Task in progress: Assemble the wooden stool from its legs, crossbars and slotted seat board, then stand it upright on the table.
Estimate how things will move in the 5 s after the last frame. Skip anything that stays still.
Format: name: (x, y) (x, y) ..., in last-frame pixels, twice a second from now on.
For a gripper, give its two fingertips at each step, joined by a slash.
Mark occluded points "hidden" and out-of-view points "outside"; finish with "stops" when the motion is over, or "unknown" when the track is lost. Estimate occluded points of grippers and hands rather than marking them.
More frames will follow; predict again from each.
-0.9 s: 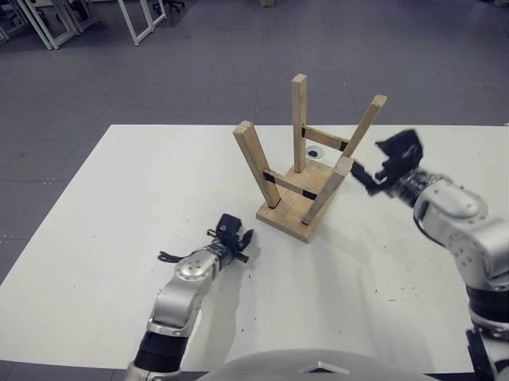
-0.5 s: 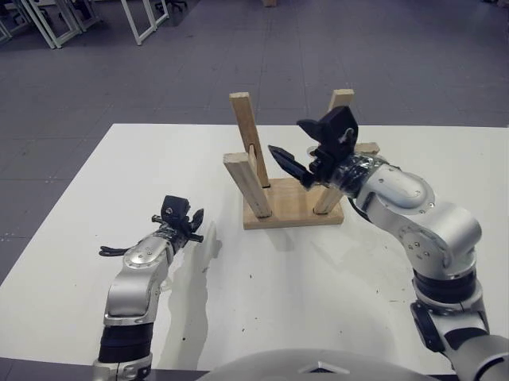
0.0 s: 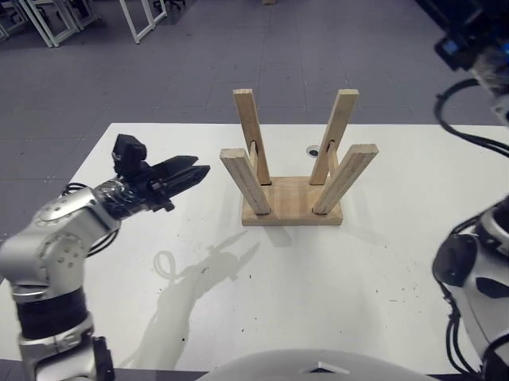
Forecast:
wooden stool: (295, 167) (295, 167) (293, 170) (290, 219) (289, 228) (290, 227) (291, 226) (293, 223) (293, 212) (296, 195) (274, 193)
left gripper: (198, 158)/(210, 167) (220, 160)/(228, 175) (249, 165)/(255, 177) (244, 192)/(242, 199) (238, 192)/(237, 190) (214, 227)/(215, 237) (203, 254)/(204, 274) (231, 249)/(233, 270) (235, 231)/(238, 242) (229, 190)/(235, 185) (217, 173)/(231, 132)
right gripper: outside (383, 148)/(375, 171) (334, 173)/(324, 198) (320, 202)/(326, 204) (333, 205)/(336, 198) (366, 233)/(366, 245) (384, 254)/(380, 284) (345, 249)/(340, 279) (349, 228)/(345, 239) (362, 166)/(359, 154) (344, 173)/(348, 139)

